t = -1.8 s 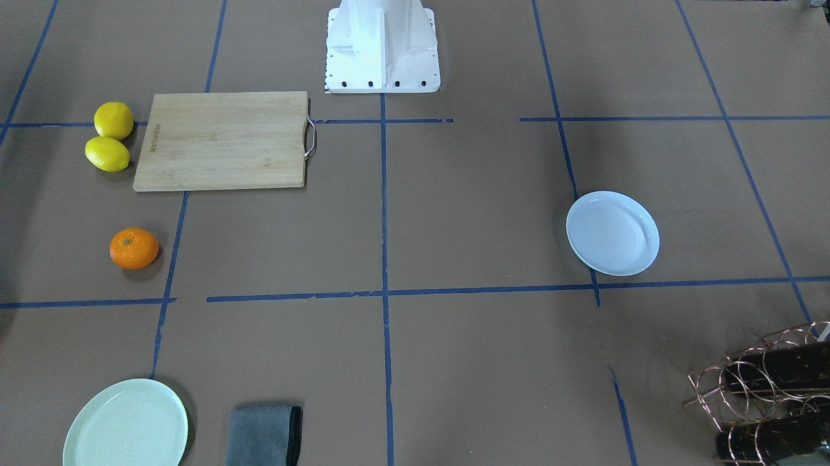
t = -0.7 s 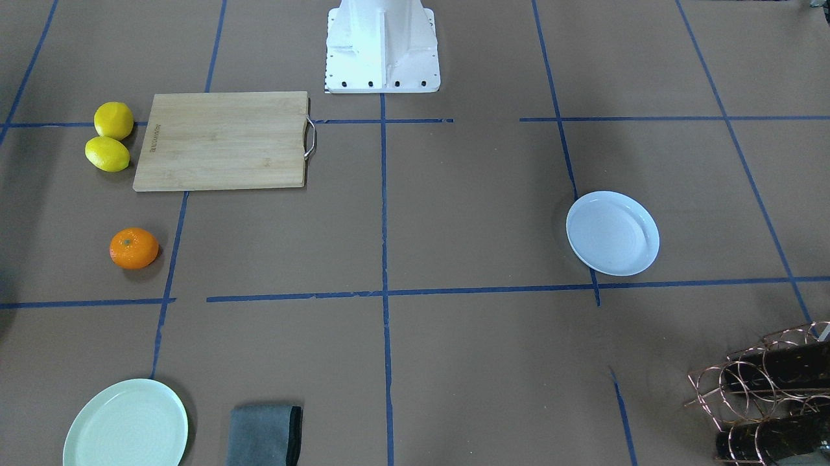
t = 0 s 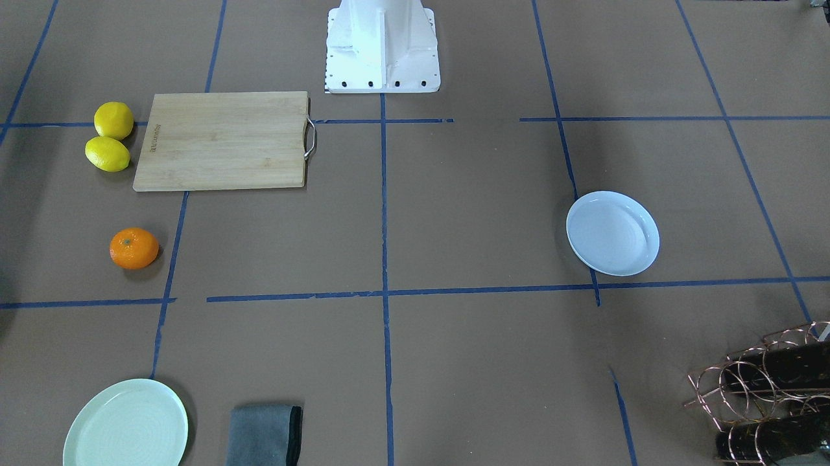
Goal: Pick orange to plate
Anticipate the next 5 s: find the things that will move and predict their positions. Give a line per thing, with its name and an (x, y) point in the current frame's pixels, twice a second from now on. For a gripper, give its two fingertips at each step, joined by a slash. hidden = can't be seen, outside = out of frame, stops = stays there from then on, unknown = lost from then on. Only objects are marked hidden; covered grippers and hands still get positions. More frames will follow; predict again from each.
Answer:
light blue plate: (612, 233) (612, 233) (612, 233) (610, 232) (606, 230) (602, 229) (561, 229) (482, 232) (405, 234) (396, 237) (388, 239)
robot's left gripper: outside (805, 214)/(752, 196) (716, 222)/(690, 217) (665, 226)/(646, 224) (655, 231)/(637, 230) (647, 232)/(644, 232) (619, 225)/(618, 225) (529, 243)/(528, 243) (450, 237)/(449, 237) (434, 240)/(432, 239) (456, 237)/(424, 232)

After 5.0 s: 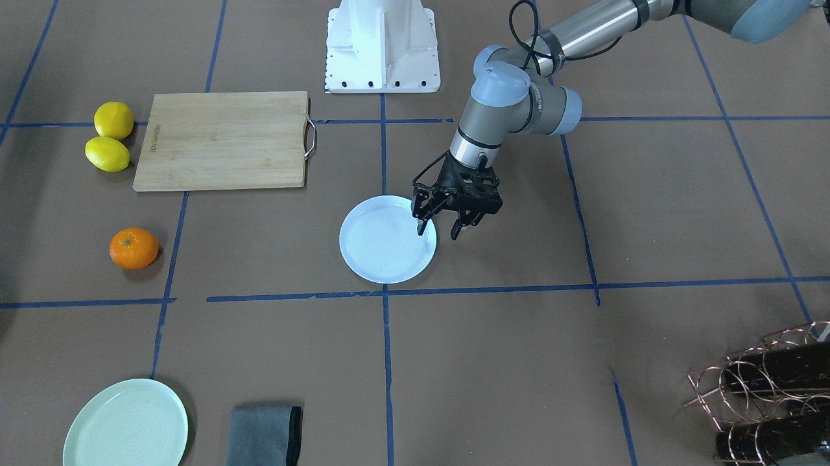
robot's left gripper: (450, 238)/(423, 234) (569, 221)/(516, 208) (802, 224)/(742, 205) outside outside stops
robot's right gripper: outside outside outside (42, 219)/outside (107, 227)/(49, 241) (155, 238)/(103, 249) (161, 244)/(110, 254) (160, 247)/(109, 256) (155, 250)/(103, 259) (150, 252)/(97, 261) (157, 249)/(106, 259)

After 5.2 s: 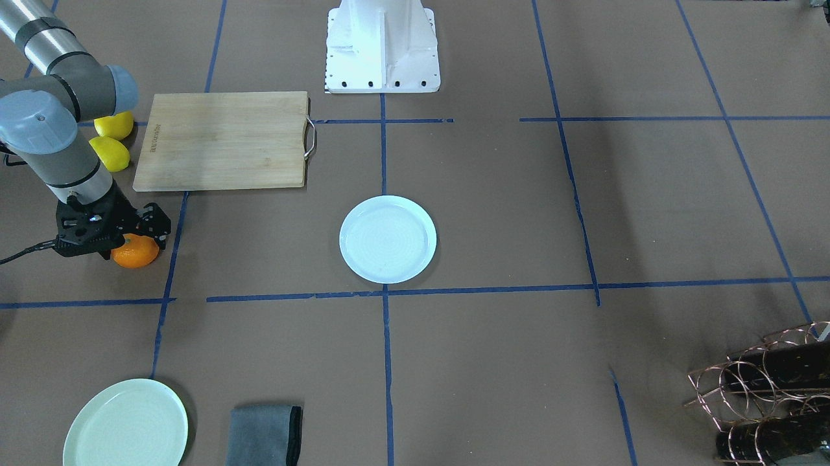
orange: (135, 249) (136, 247) (202, 241) (275, 235) (314, 232) (352, 231) (381, 229) stops
robot's right gripper: (161, 248)/(110, 258) (164, 248)/(115, 257) (177, 245)/(135, 254) (296, 239)/(254, 243) (395, 236)/(355, 235) (403, 235)/(365, 232) (403, 236)/(360, 233) (404, 239)/(357, 237) (331, 256)/(275, 260) (135, 260)/(69, 278) outside

